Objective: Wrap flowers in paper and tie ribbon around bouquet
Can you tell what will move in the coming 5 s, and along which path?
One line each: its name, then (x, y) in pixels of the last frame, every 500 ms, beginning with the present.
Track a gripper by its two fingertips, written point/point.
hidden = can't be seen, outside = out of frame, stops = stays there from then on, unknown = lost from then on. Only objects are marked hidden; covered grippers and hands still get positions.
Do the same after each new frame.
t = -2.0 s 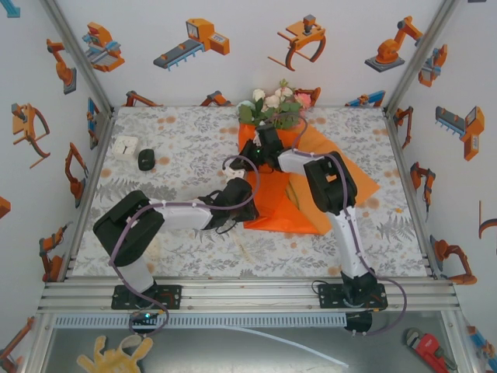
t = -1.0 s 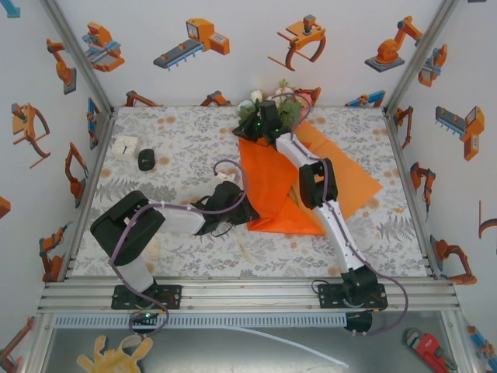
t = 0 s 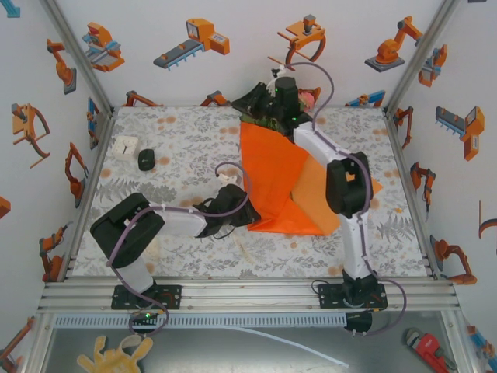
orange wrapping paper: (300, 182) (301, 186) (302, 192) (301, 198) (297, 199) stops
bunch of white and pink flowers: (276, 123) (276, 128) (275, 133) (274, 138) stops
robot's left gripper: (252, 210)/(257, 209) (260, 217)/(268, 216) (269, 223)/(280, 226) (275, 235)/(287, 241) (263, 234)/(279, 242) (233, 176)/(249, 178) (254, 172)/(260, 173) (255, 170)/(265, 170) (261, 158)/(275, 164) (236, 191)/(256, 203) (230, 191)/(251, 203)
robot's right gripper: (241, 93)/(243, 96) (258, 174)/(262, 176) (256, 175)/(260, 177) (254, 172)/(258, 174) (273, 160)/(278, 163) (272, 199)/(277, 202) (241, 226)/(244, 228) (247, 223)/(252, 225) (359, 165)/(369, 178) (377, 193)/(390, 210) (376, 186)/(384, 197)

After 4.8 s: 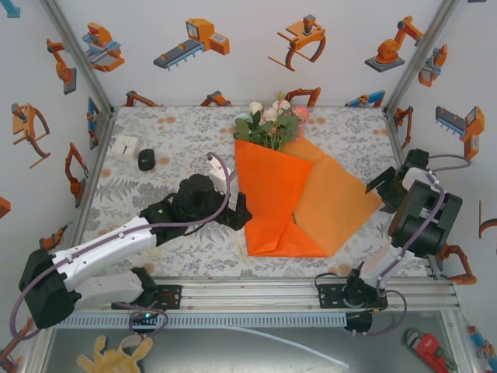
orange wrapping paper: (297, 199) (294, 198) (289, 197) (281, 193) (275, 192) stops
robot's left gripper: (231, 191)/(251, 203) (230, 193)/(251, 204) (266, 221)/(282, 234) (273, 233)/(287, 246) (274, 233)/(288, 247) (262, 223)/(280, 243) (275, 214)/(292, 227) (286, 214)/(304, 227) (273, 208)/(291, 215) (274, 213)/(275, 214) (266, 219)/(268, 220)
robot's right gripper: (378, 188)/(389, 202) (365, 193)/(368, 198) (351, 177)/(351, 177) (334, 158)/(334, 158) (300, 147)/(300, 147) (300, 152)/(302, 154) (292, 154)/(293, 156) (287, 156)/(288, 157) (285, 157)/(285, 158) (291, 147)/(302, 160) (283, 219)/(288, 222)

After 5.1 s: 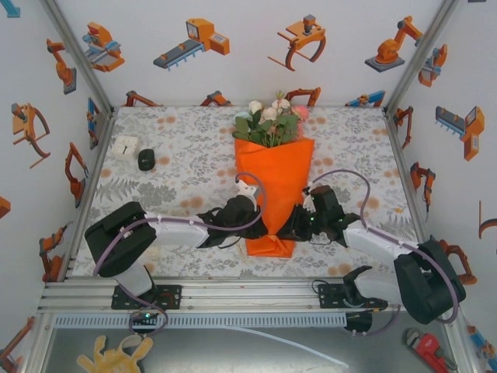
robot's left gripper: (266, 219)/(269, 220) (266, 218)/(275, 220) (260, 214)/(273, 216) (282, 218)/(284, 218) (283, 210)/(283, 210) (282, 207)/(282, 207) (279, 208)/(284, 208) (255, 204)/(260, 205) (254, 234)/(256, 235) (255, 232)/(259, 233) (276, 199)/(283, 201)
robot's right gripper: (280, 223)/(283, 225) (278, 243)/(281, 244) (274, 226)/(278, 228) (283, 229)/(288, 231) (285, 227)/(302, 224) (279, 239)/(298, 228) (272, 241)/(283, 233) (275, 243)/(283, 237) (274, 244)/(277, 242) (265, 248)/(267, 246) (267, 247)/(269, 245)

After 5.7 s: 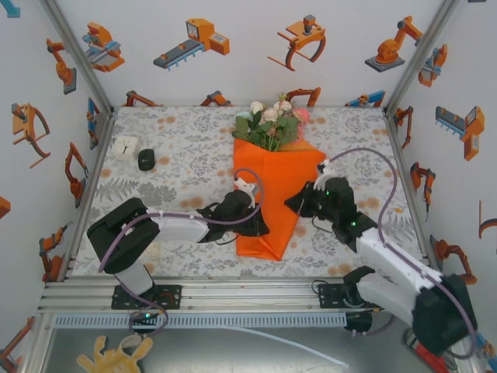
robot's left gripper: (264, 219)/(270, 220) (261, 223)/(265, 223) (269, 220)/(277, 223) (282, 227)/(289, 230) (280, 228)/(286, 231) (253, 185)/(270, 186) (258, 193)/(270, 190) (276, 184)/(276, 184) (275, 182)/(275, 182) (268, 176)/(277, 175) (260, 214)/(267, 216)
robot's right gripper: (291, 191)/(292, 191) (296, 182)/(296, 183) (295, 176)/(296, 178) (298, 172)/(300, 175) (328, 154)/(329, 157) (328, 153)/(332, 158) (305, 191)/(312, 195) (278, 223)/(294, 217) (272, 231)/(286, 221) (286, 217)/(286, 217) (289, 215)/(289, 215)

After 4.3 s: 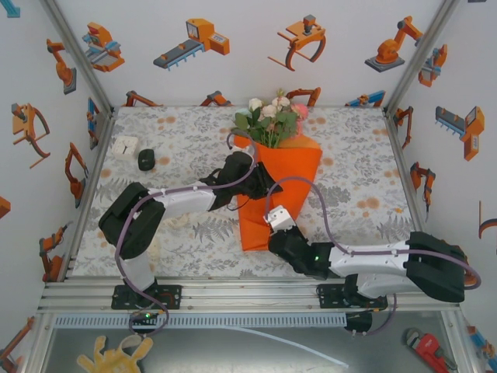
robot's left gripper: (272, 182)/(279, 178) (262, 193)/(271, 196) (260, 217)/(270, 220) (261, 210)/(272, 212) (249, 221)/(257, 223) (258, 227)/(265, 229) (260, 226)/(267, 228) (263, 226)/(272, 229) (281, 225)/(287, 228) (279, 226)/(286, 228) (272, 227)/(281, 230)
robot's right gripper: (279, 223)/(285, 220) (289, 215)/(289, 215) (288, 215)/(288, 215) (287, 219)/(287, 219) (288, 221)/(288, 221) (277, 216)/(277, 216) (270, 212)/(270, 212) (294, 222)/(294, 222) (293, 221)/(293, 221) (286, 218)/(287, 218) (281, 219)/(283, 219)

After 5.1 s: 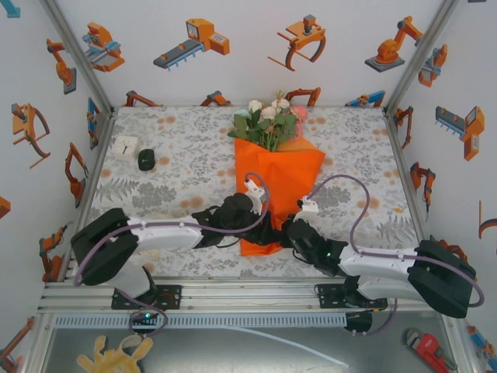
orange wrapping paper: (275, 190) (269, 191) (264, 190) (268, 190) (264, 190) (262, 190) (260, 191) (253, 192) (254, 193) (257, 194) (251, 195)
robot's left gripper: (270, 223)/(279, 227) (256, 233)/(261, 234) (258, 237)/(262, 239) (252, 235)/(260, 238) (227, 204)/(239, 200) (240, 215)/(245, 213) (241, 218)/(241, 218) (229, 223)/(229, 223) (225, 226)/(226, 226) (244, 217)/(245, 216) (230, 227)/(231, 226)
robot's right gripper: (281, 219)/(282, 219) (272, 219)/(275, 219) (257, 222)/(267, 222) (255, 224)/(270, 224) (248, 227)/(261, 226) (246, 227)/(259, 225) (247, 219)/(260, 215) (260, 184)/(272, 184) (270, 171)/(280, 174) (271, 171)/(281, 172) (268, 180)/(277, 183)

